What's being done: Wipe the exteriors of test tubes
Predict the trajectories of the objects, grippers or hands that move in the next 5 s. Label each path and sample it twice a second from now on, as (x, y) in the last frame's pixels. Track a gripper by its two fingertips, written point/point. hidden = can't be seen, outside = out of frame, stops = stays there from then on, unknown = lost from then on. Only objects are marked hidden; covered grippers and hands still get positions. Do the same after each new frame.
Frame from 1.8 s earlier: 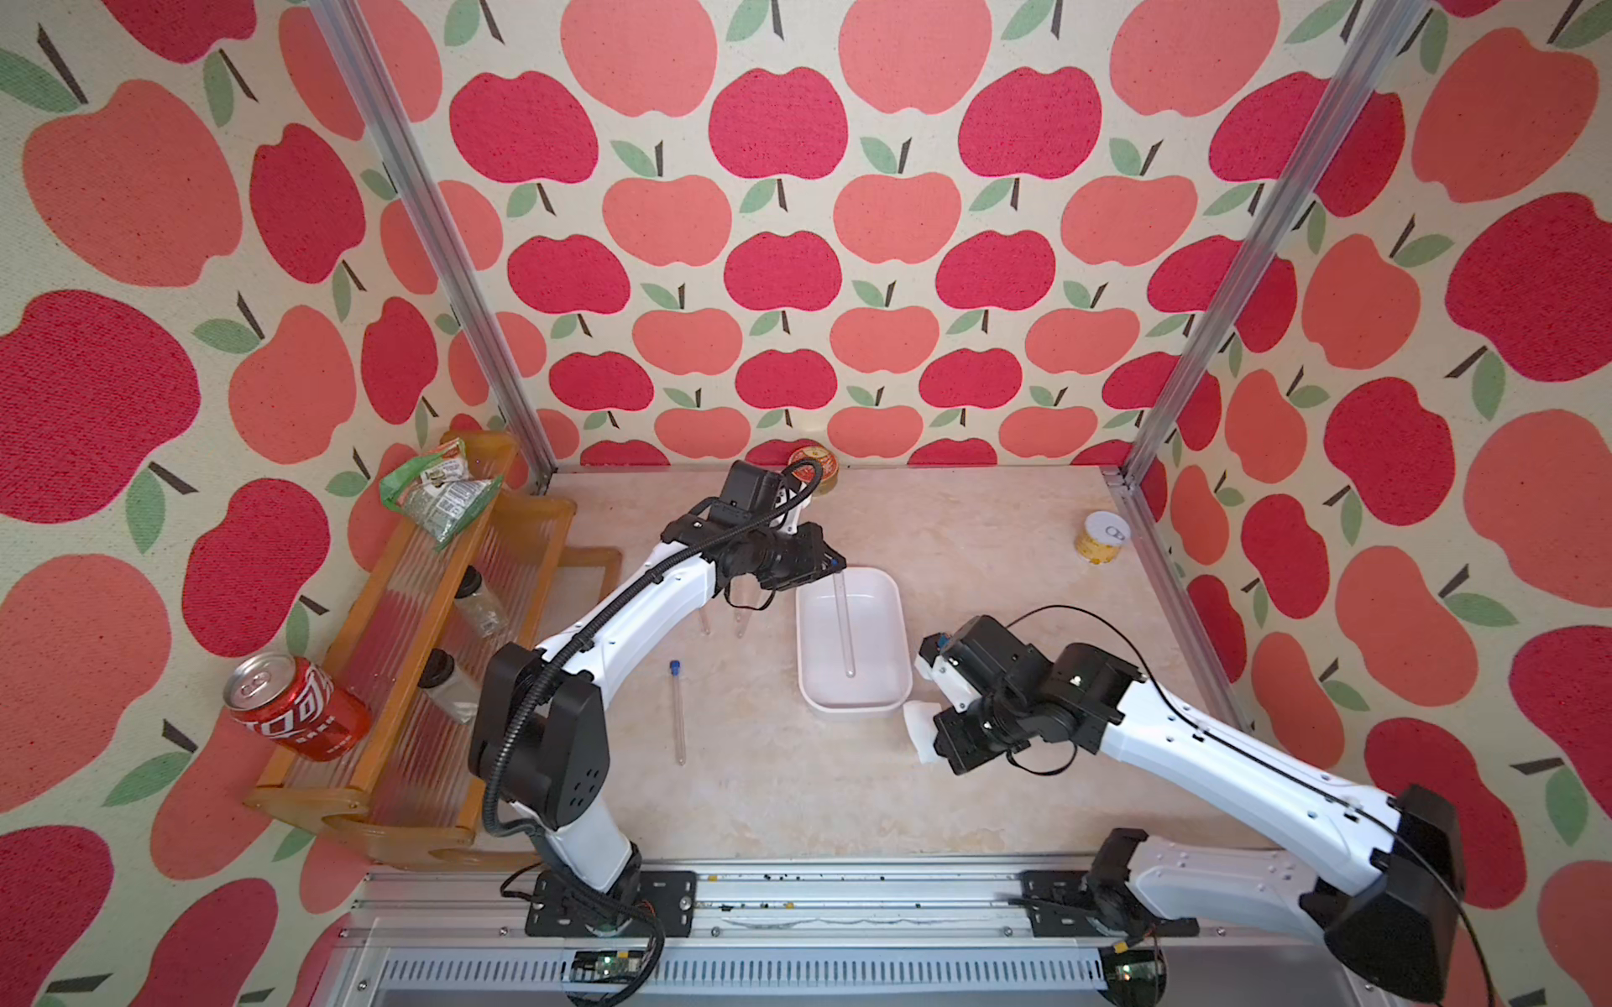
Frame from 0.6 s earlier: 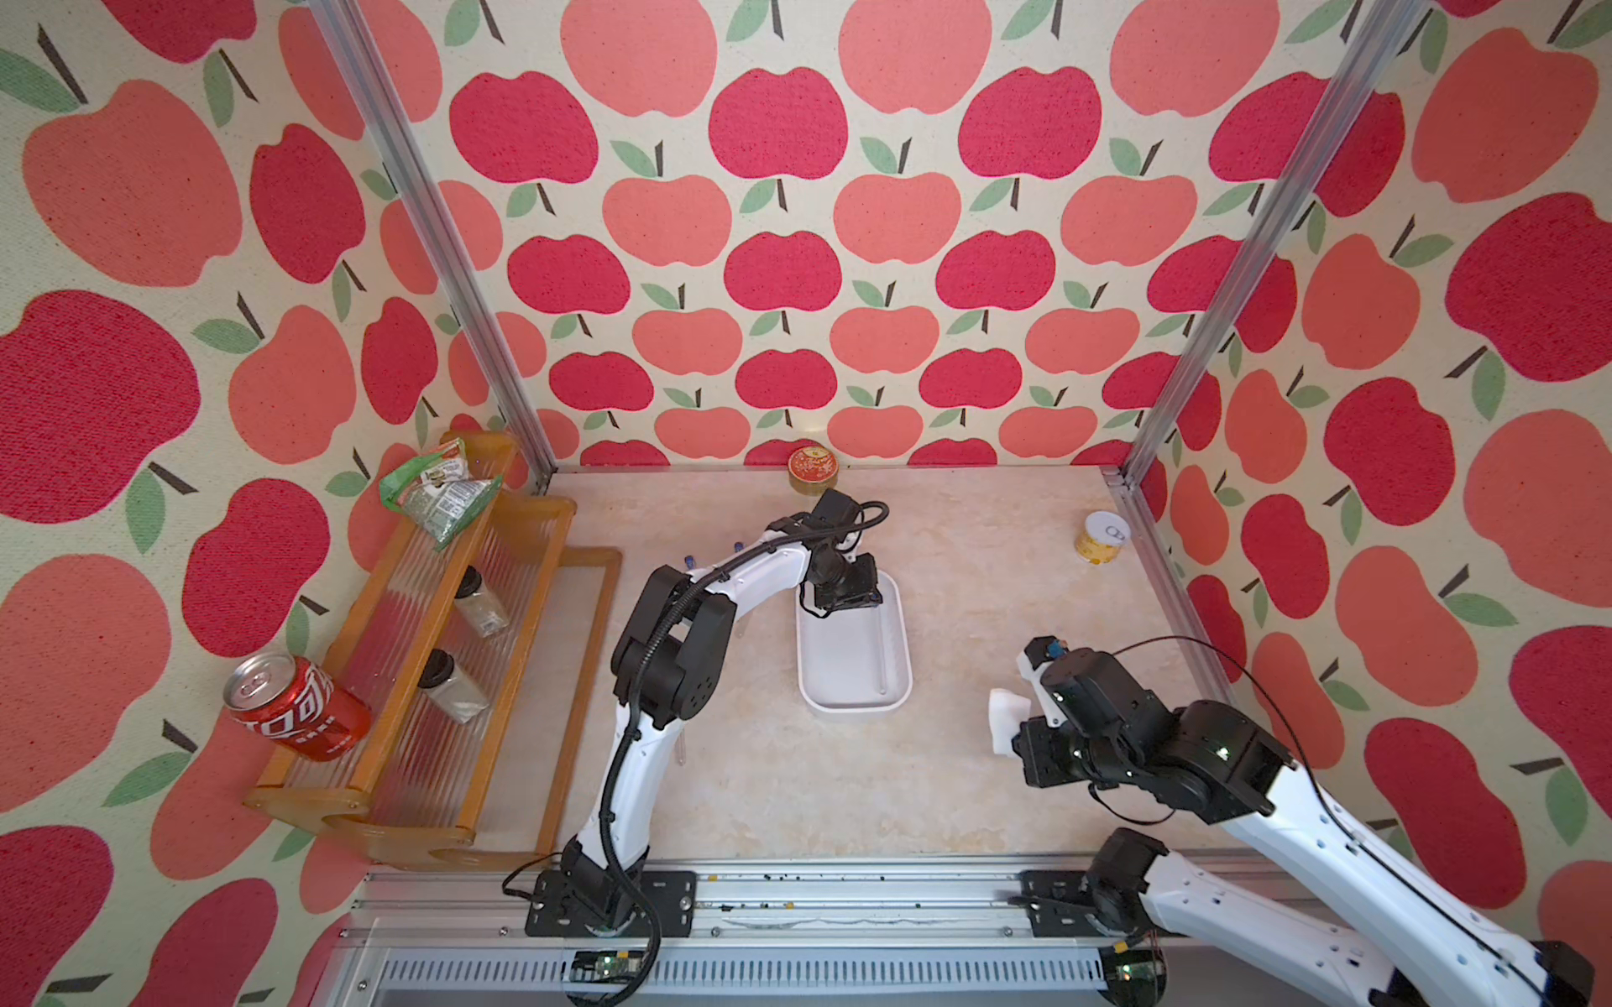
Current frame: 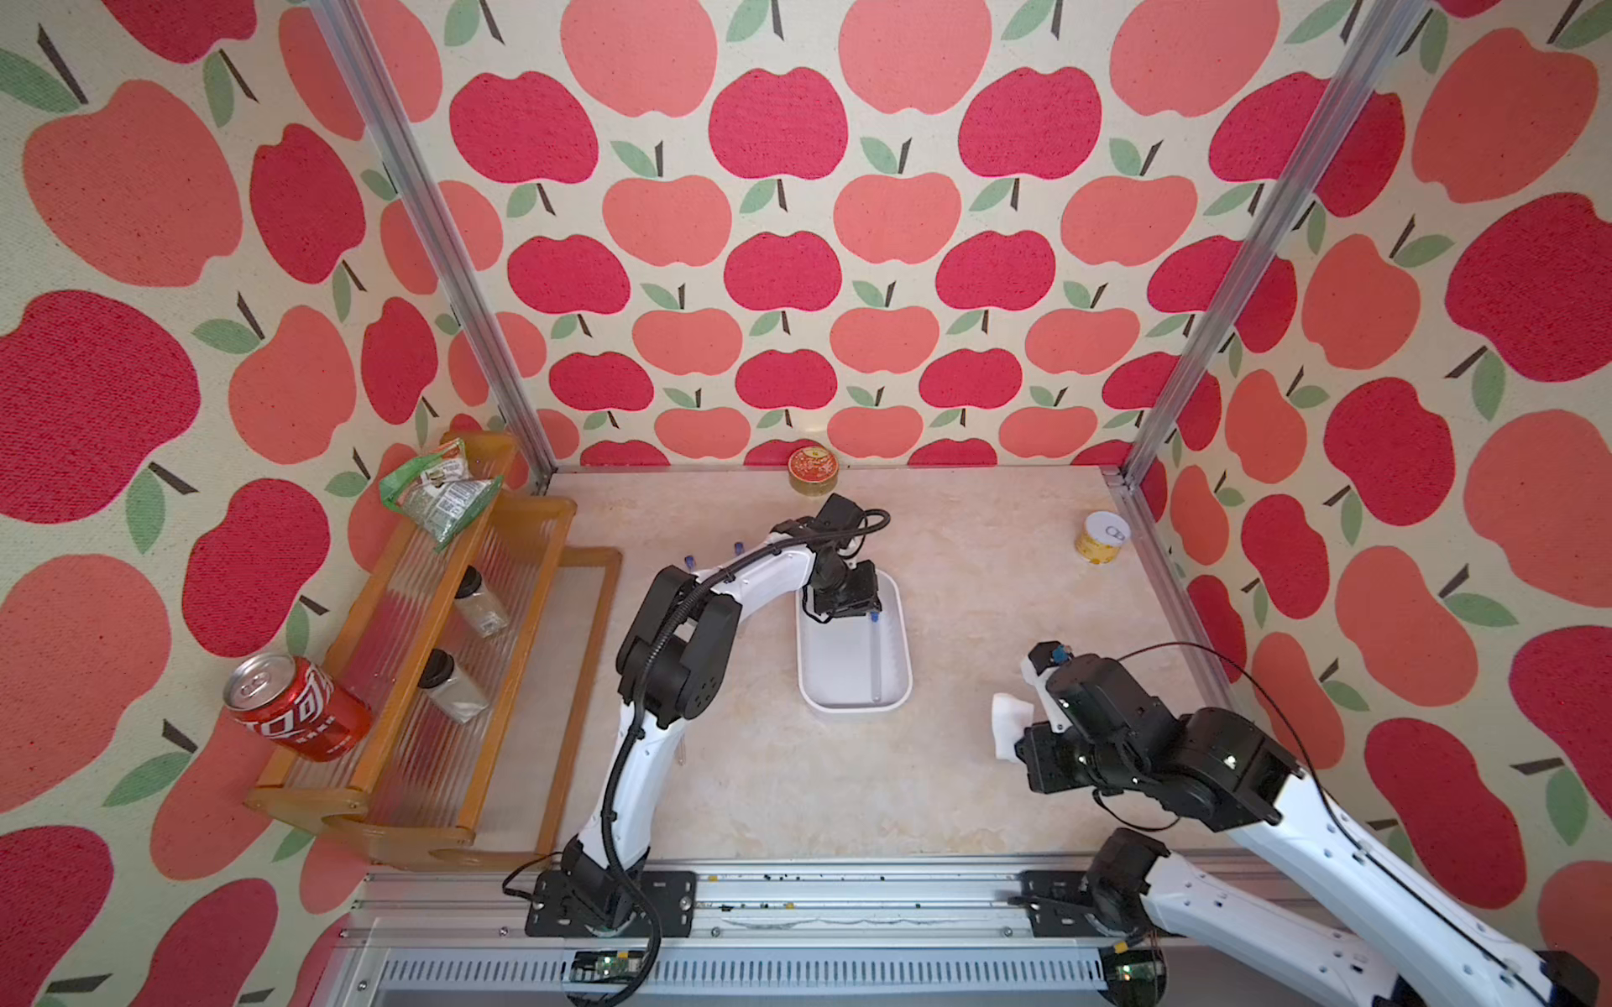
clear test tube with blue cap: (678, 712) (678, 712) (678, 712) (678, 712) (678, 712) (678, 712) (678, 712) (680, 712) (686, 712) (695, 715) (757, 686)
white wiping cloth: (1010, 728) (1009, 721) (971, 686) (923, 646) (922, 631) (936, 628) (944, 632) (950, 634) (950, 638) (942, 650) (887, 643)
robot's left gripper: (866, 612)/(879, 608) (870, 607)/(890, 601) (773, 586)/(821, 571) (654, 646)/(715, 617) (650, 662)/(688, 649) (660, 675)/(681, 669) (664, 672)/(681, 667) (668, 671)/(682, 667) (674, 670)/(682, 668) (681, 671)/(687, 669) (747, 617)/(753, 616)
robot's right gripper: (1016, 749)/(1018, 749) (1021, 751)/(1023, 751) (974, 702)/(975, 701) (934, 666)/(935, 666) (932, 647)/(934, 647) (945, 651)/(946, 651) (955, 653)/(956, 652) (960, 653)/(962, 652) (963, 656)/(964, 656) (951, 668)/(953, 668) (866, 666)/(867, 666)

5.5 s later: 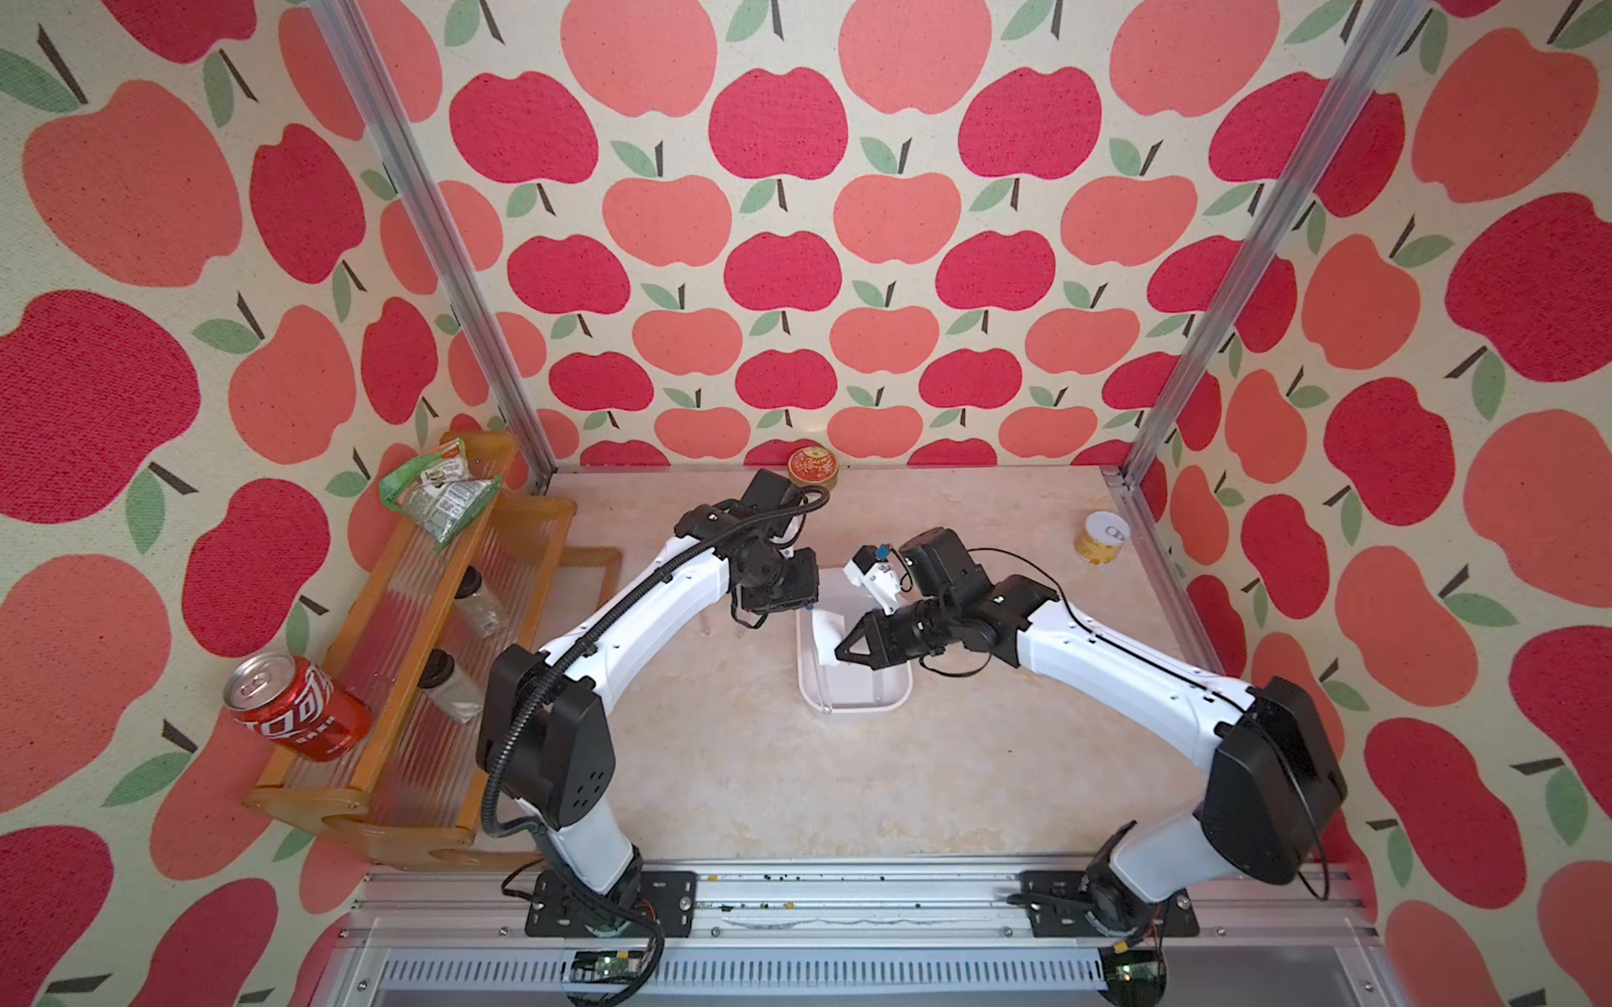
clear test tube with blue cap: (819, 657) (833, 657) (842, 655) stops
white wiping cloth: (831, 637) (839, 652) (851, 672) (850, 642) (866, 670) (872, 671) (862, 636) (866, 677) (862, 650) (861, 630) (870, 671)
robot's left gripper: (806, 601)/(812, 599) (821, 598)/(826, 597) (829, 599)/(835, 598) stops
robot's right gripper: (837, 650)/(838, 650) (846, 672)/(847, 672) (860, 689)/(861, 688) (857, 657)/(858, 657) (873, 691)/(875, 691) (880, 682)/(881, 682) (868, 639)/(870, 639) (877, 703)/(878, 703) (872, 674)/(874, 673) (863, 637)/(865, 637) (875, 694)/(877, 693)

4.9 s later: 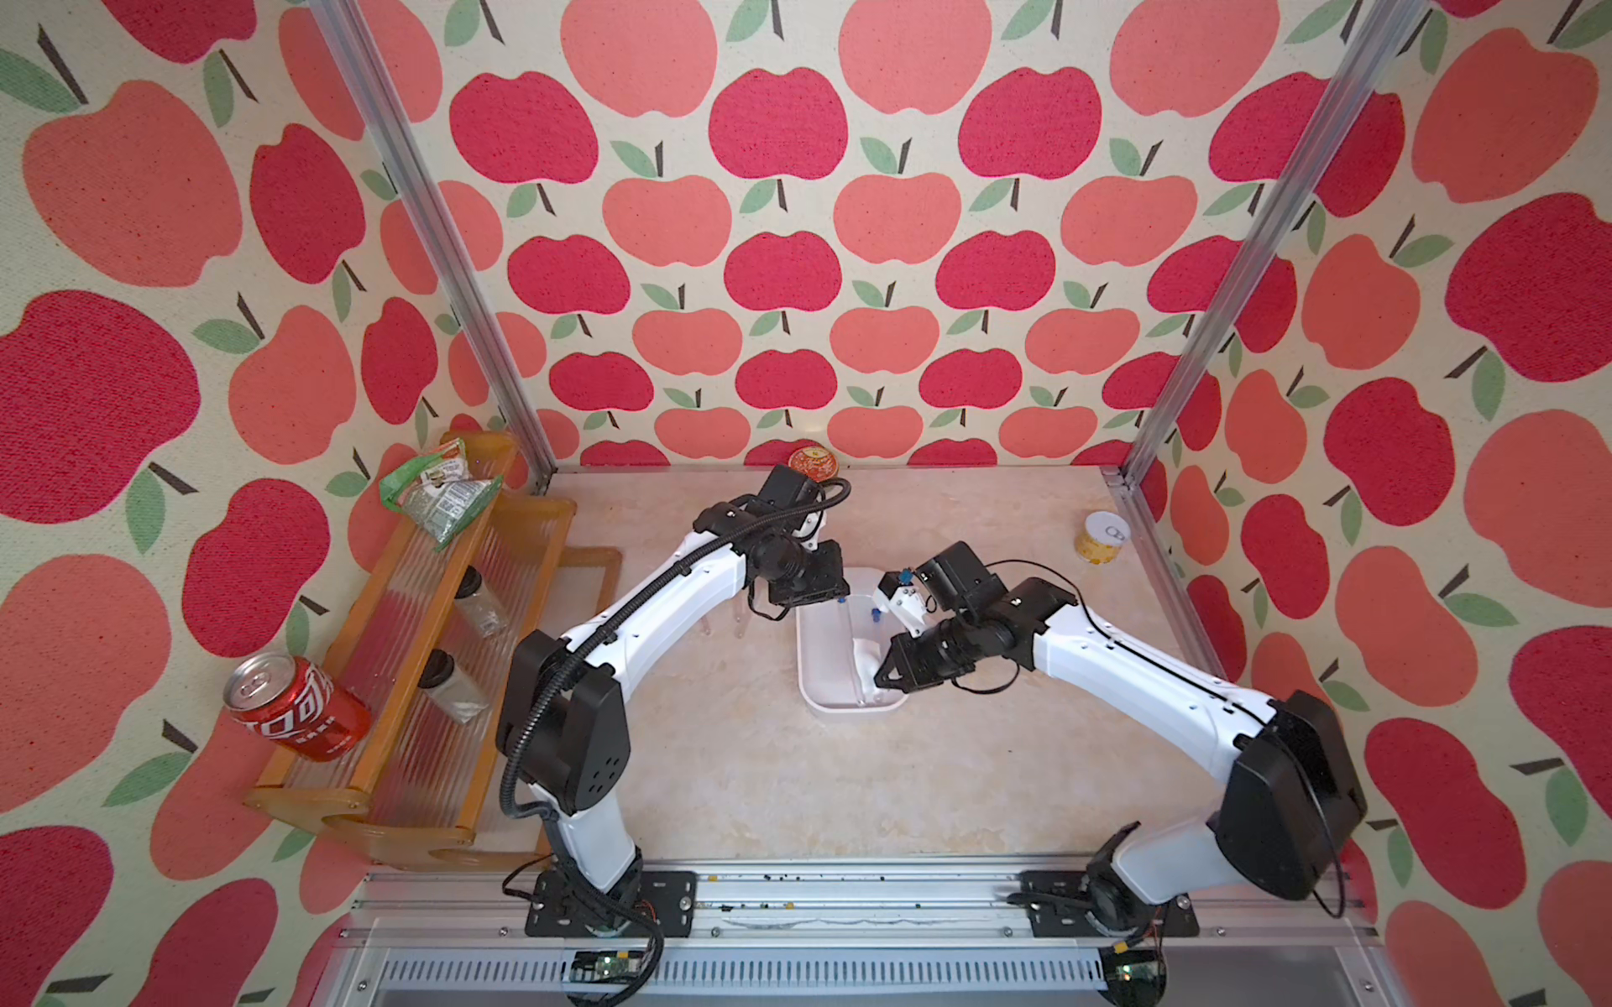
white wiping cloth: (869, 665) (871, 695) (854, 645) (847, 642) (860, 700) (853, 678) (852, 639) (860, 658) (870, 687) (865, 669) (861, 634)
robot's right gripper: (876, 678)/(877, 677) (876, 704)/(877, 704) (847, 646)/(848, 645) (848, 654)/(850, 653) (868, 715)/(870, 714) (860, 691)/(861, 690) (857, 644)/(858, 644) (869, 671)/(871, 671) (881, 703)/(883, 702) (871, 672)/(873, 671) (865, 647)/(866, 647)

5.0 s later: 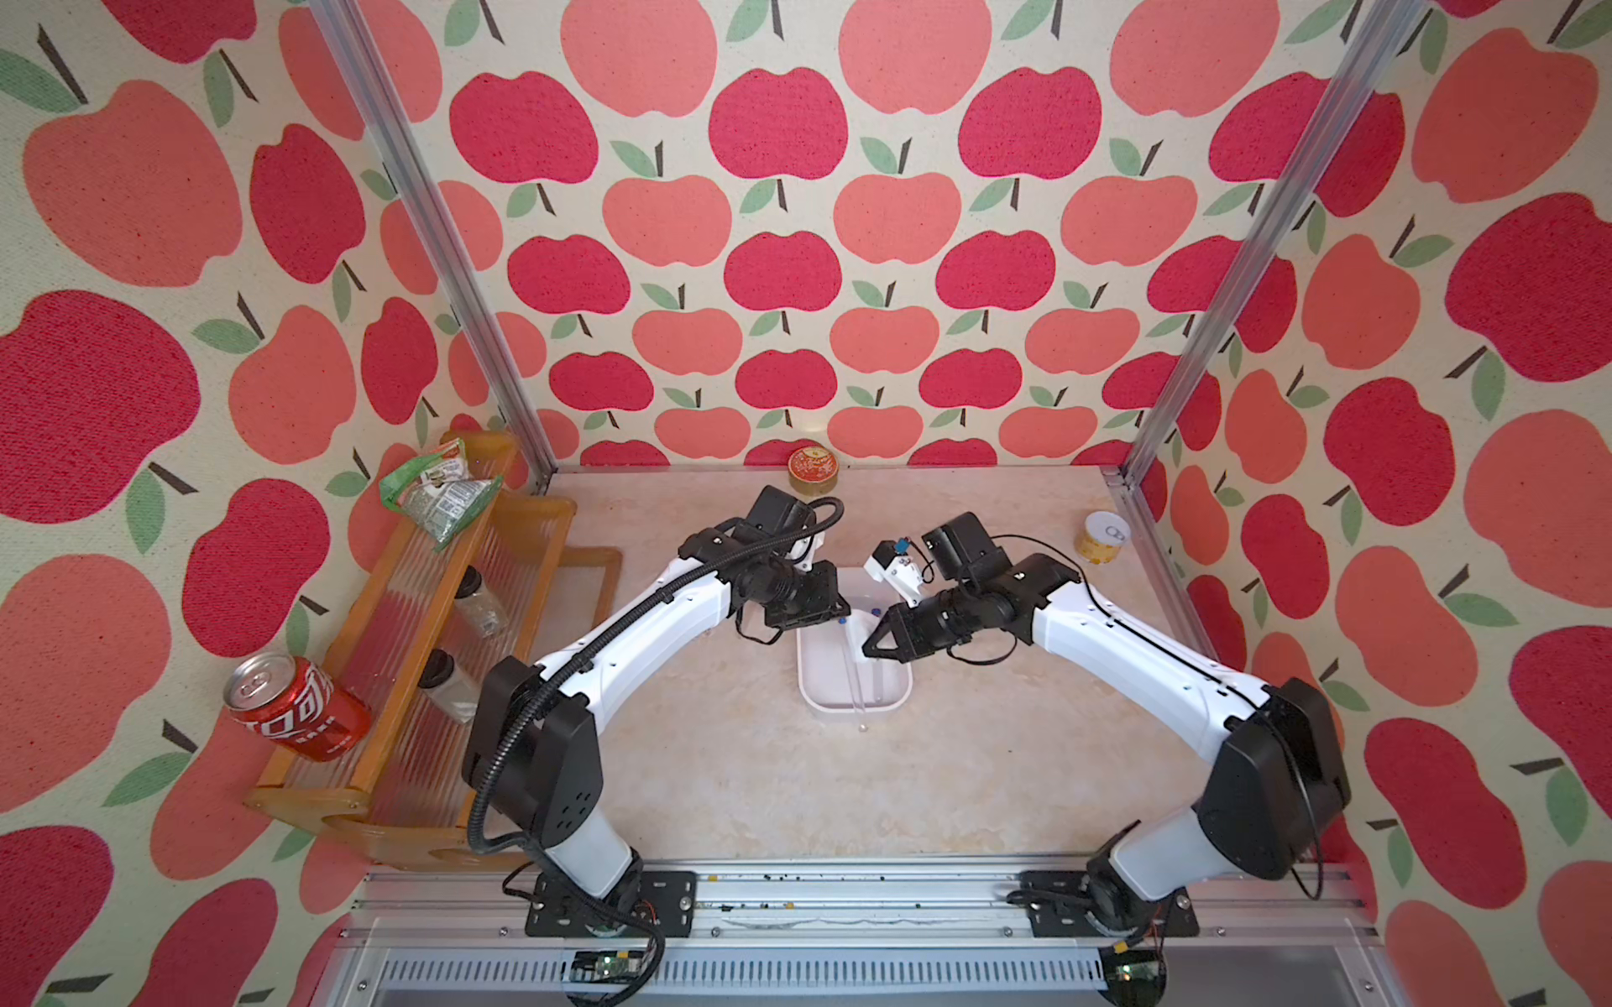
white wiping cloth: (861, 634) (864, 667) (866, 700) (864, 675) (858, 642) (859, 651) (864, 688) (862, 682) (857, 639) (860, 649) (862, 693)
robot's right gripper: (865, 647)/(866, 647) (873, 678)/(873, 678) (876, 712)/(877, 711) (870, 688)/(871, 687) (855, 643)/(855, 642) (862, 660)/(863, 660) (873, 714)/(874, 714) (866, 698)/(867, 698) (856, 650)/(856, 650) (857, 647)/(858, 647) (871, 723)/(872, 723)

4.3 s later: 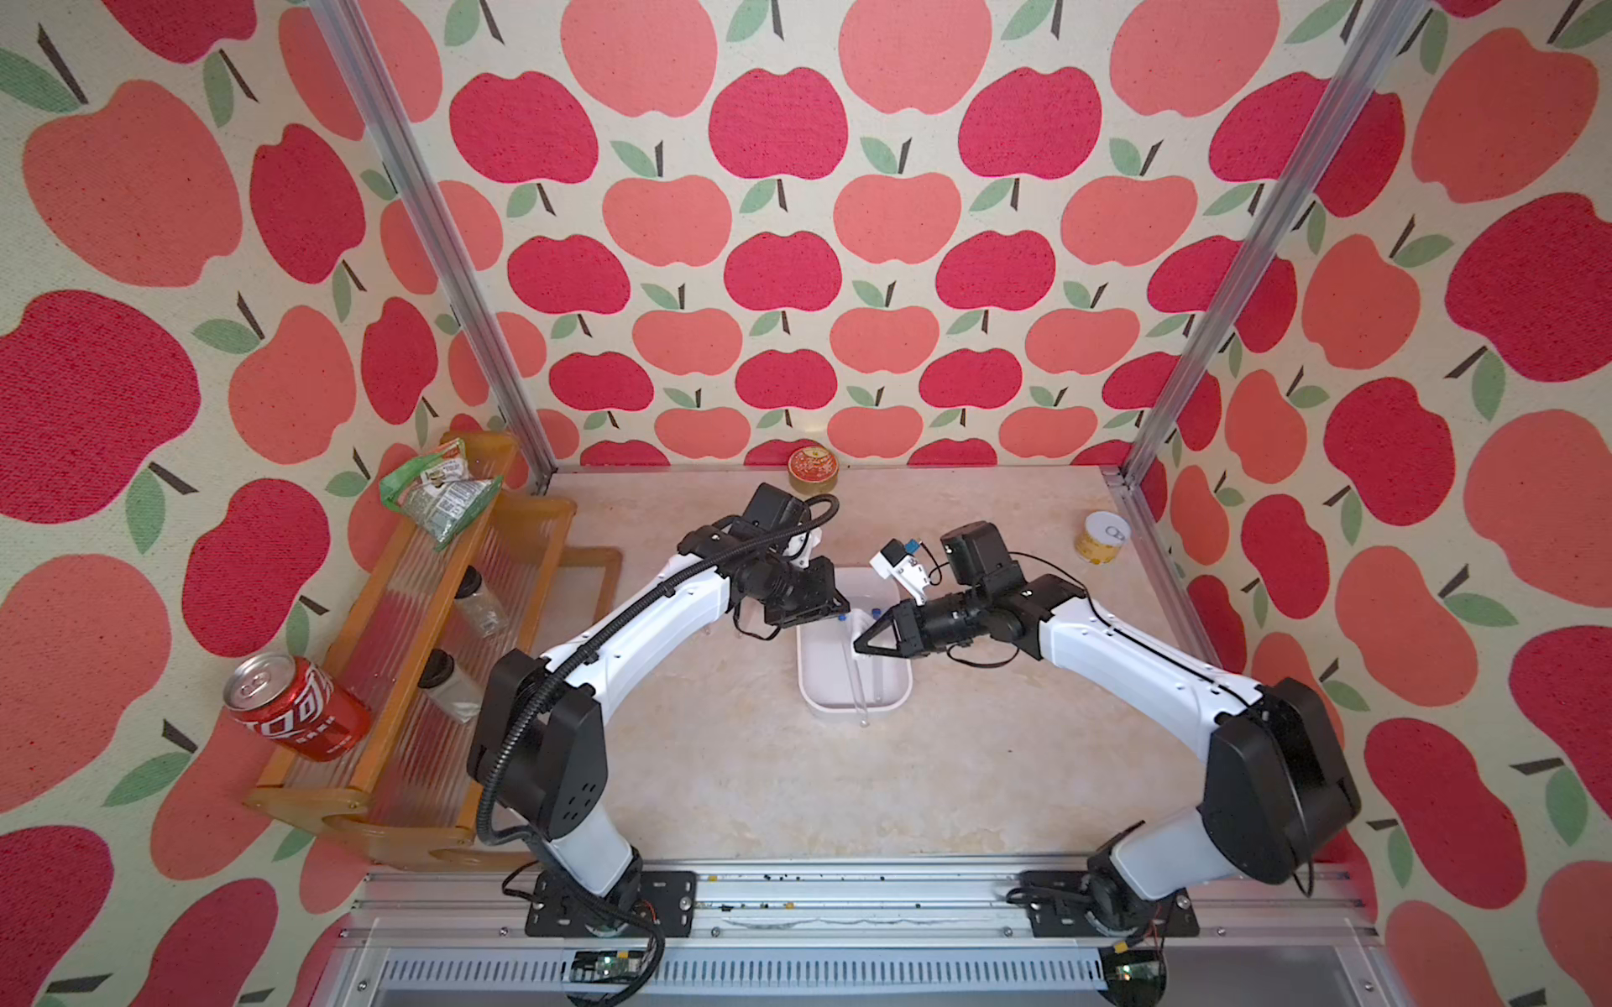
white wiping cloth: (859, 632) (861, 676) (863, 720) (866, 720) (869, 692) (866, 667) (874, 691) (882, 715) (876, 695) (878, 675) (882, 675)
robot's right gripper: (856, 643)/(857, 643) (866, 690)/(867, 690) (877, 751)/(877, 750) (878, 746)/(879, 746) (882, 702)/(883, 702) (879, 677)/(880, 677) (877, 671)/(879, 670) (883, 729)/(884, 729) (881, 706)/(882, 706) (879, 659)/(880, 658) (899, 713)/(900, 712)

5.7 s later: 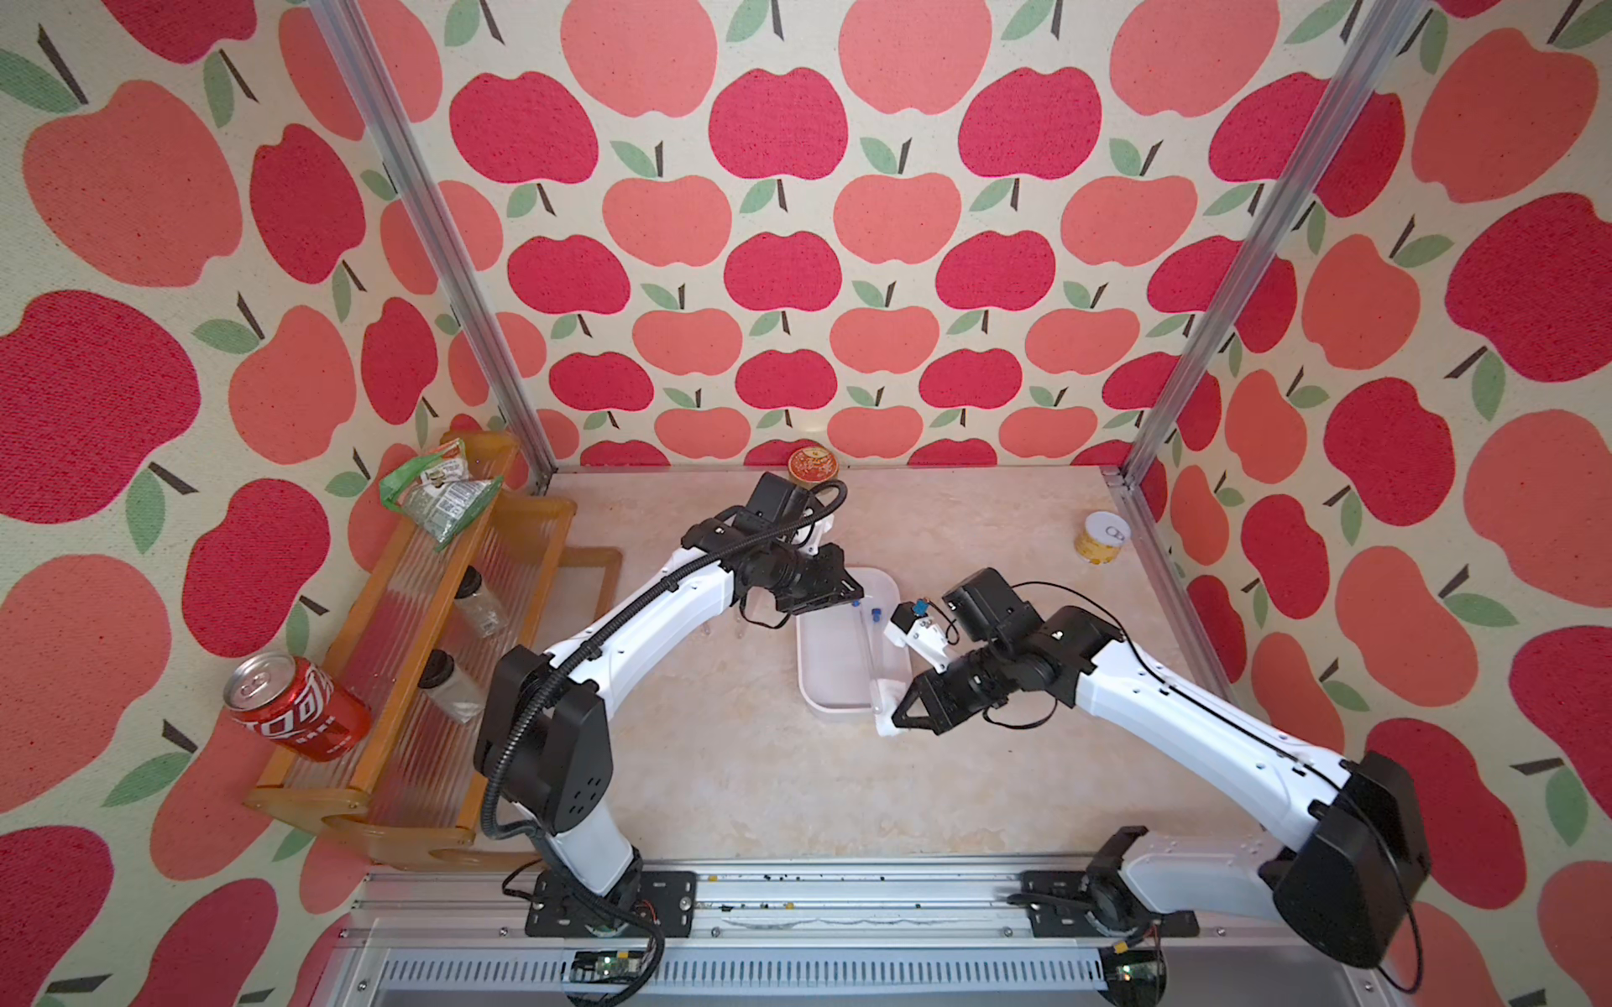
white wiping cloth: (889, 705) (881, 654) (877, 640) (884, 686) (894, 707) (944, 680) (960, 692) (966, 700) (963, 693) (946, 665) (919, 634)
robot's left gripper: (854, 597)/(858, 595) (856, 609)/(861, 607) (855, 613)/(860, 612) (854, 613)/(859, 611) (844, 598)/(849, 596) (845, 589)/(850, 588) (849, 593)/(854, 592) (858, 610)/(864, 609) (852, 608)/(867, 606) (807, 567)/(865, 559) (678, 568)/(735, 545)
robot's right gripper: (893, 717)/(895, 717) (882, 661)/(883, 661) (877, 642)/(878, 642) (886, 711)/(887, 711) (906, 724)/(907, 724) (950, 699)/(951, 699) (966, 713)/(967, 713) (972, 723)/(973, 722) (978, 727)/(979, 726) (977, 713)/(979, 713) (926, 650)/(927, 650)

